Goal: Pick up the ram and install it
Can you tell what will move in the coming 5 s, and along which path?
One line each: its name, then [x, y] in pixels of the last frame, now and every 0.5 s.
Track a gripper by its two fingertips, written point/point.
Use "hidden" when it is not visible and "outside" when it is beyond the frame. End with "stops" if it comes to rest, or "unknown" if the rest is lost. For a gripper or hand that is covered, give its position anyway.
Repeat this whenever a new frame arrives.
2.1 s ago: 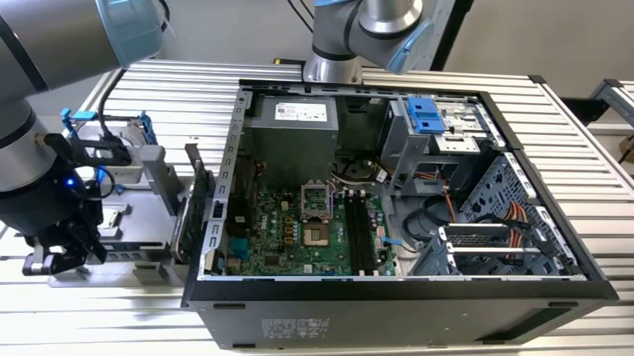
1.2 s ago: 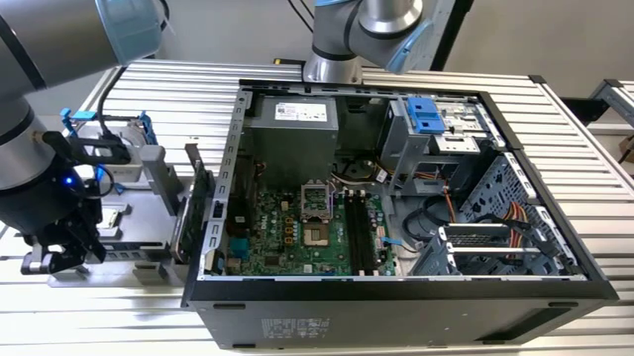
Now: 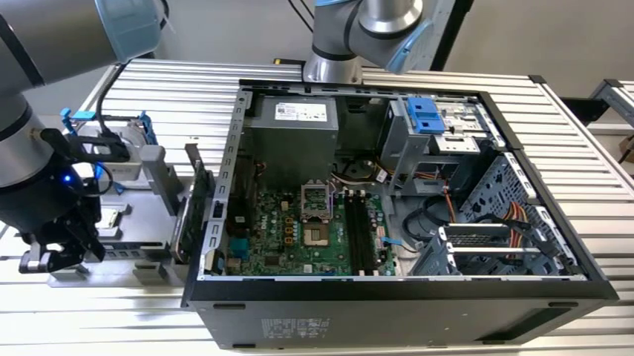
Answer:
RAM stick: [99, 254] [99, 254] [99, 253] [98, 253] [98, 252] [96, 250] [95, 249] [93, 247] [91, 245] stops
gripper: [95, 257]/[95, 257] [95, 256]/[95, 256] [94, 256]/[94, 256] [94, 255]/[94, 255] [94, 255]/[94, 255] [93, 254]/[93, 254] [91, 252]/[91, 252] [89, 250]/[89, 250] [87, 248]/[87, 248] [85, 245]/[85, 245] [83, 243]/[83, 243]

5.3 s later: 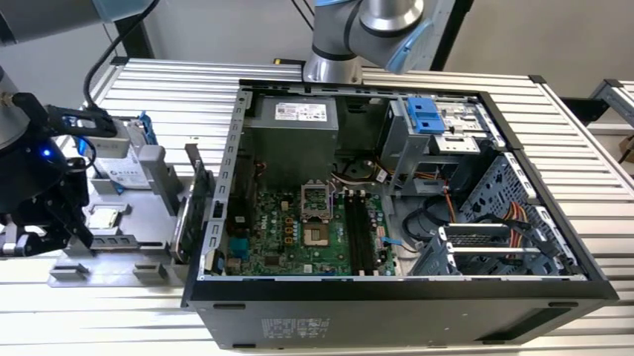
RAM stick: [87, 242] [86, 240] [84, 238] [81, 235] [79, 232] [76, 230] [73, 227] [70, 224] [67, 220] [64, 217] [61, 215]
gripper: [83, 243]/[83, 243] [82, 242]/[82, 242] [80, 240]/[80, 240] [77, 237]/[77, 237] [75, 234]/[75, 234] [72, 231]/[72, 231] [70, 229]/[70, 229] [67, 225]/[67, 225] [64, 222]/[64, 222] [62, 220]/[62, 220] [59, 217]/[59, 217]

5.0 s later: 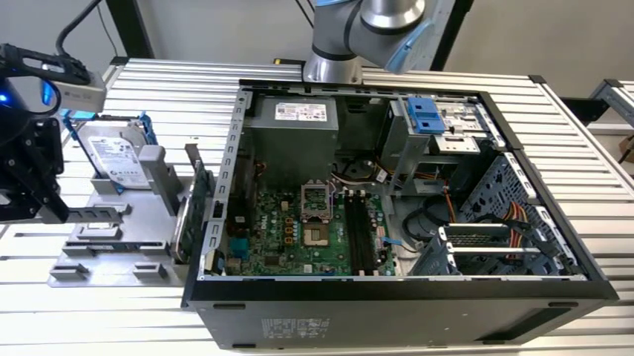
RAM stick: [61, 215] [58, 212] [55, 208] [53, 205] [51, 201] [48, 198] [46, 194] [41, 187] [40, 184] [42, 183] [47, 182]
gripper: [59, 217]/[59, 217] [56, 213]/[56, 213] [53, 210]/[53, 210] [49, 206]/[49, 206] [46, 203]/[46, 203] [43, 199]/[43, 199] [38, 194]/[38, 194] [33, 188]/[33, 188] [29, 184]/[29, 184] [33, 184]/[33, 184] [41, 183]/[41, 183]

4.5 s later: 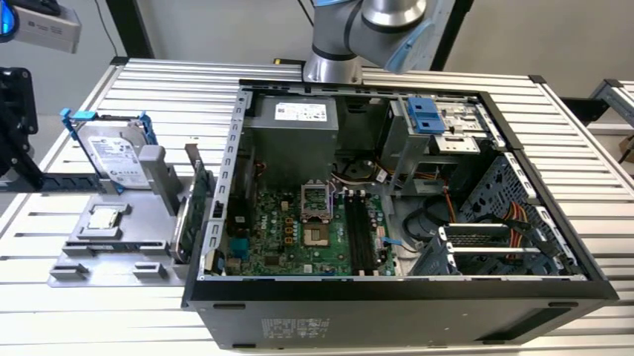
RAM stick: [42, 183] [47, 182] [52, 181] [56, 179] [59, 178] [62, 178] [67, 178] [76, 178] [89, 178] [103, 178] [115, 179]
gripper: [33, 184]/[33, 184] [41, 183]/[41, 183] [49, 182]/[49, 182] [56, 181]/[56, 181] [63, 179]/[63, 179] [65, 179]/[65, 179] [72, 179]/[72, 179] [83, 179]/[83, 179] [95, 179]/[95, 179] [109, 179]/[109, 179] [122, 180]/[122, 180]

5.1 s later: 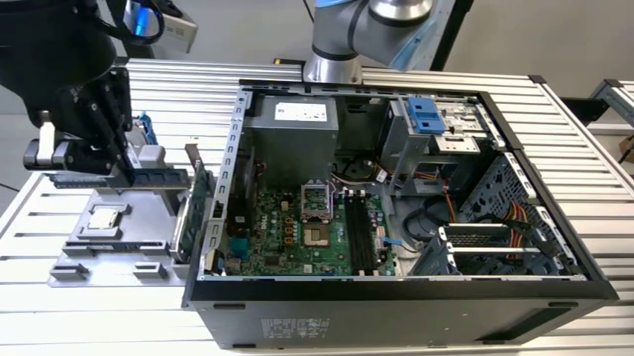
RAM stick: [118, 179] [130, 179] [142, 179] [153, 179] [164, 179] [174, 179] [185, 179] [196, 179] [207, 179] [217, 179] [226, 180]
gripper: [125, 180]/[125, 180] [138, 180]/[138, 180] [150, 180]/[150, 180] [161, 180]/[161, 180] [173, 180]/[173, 180] [184, 180]/[184, 180] [195, 180]/[195, 180] [205, 180]/[205, 180] [215, 180]/[215, 180] [224, 180]/[224, 180] [233, 180]/[233, 180]

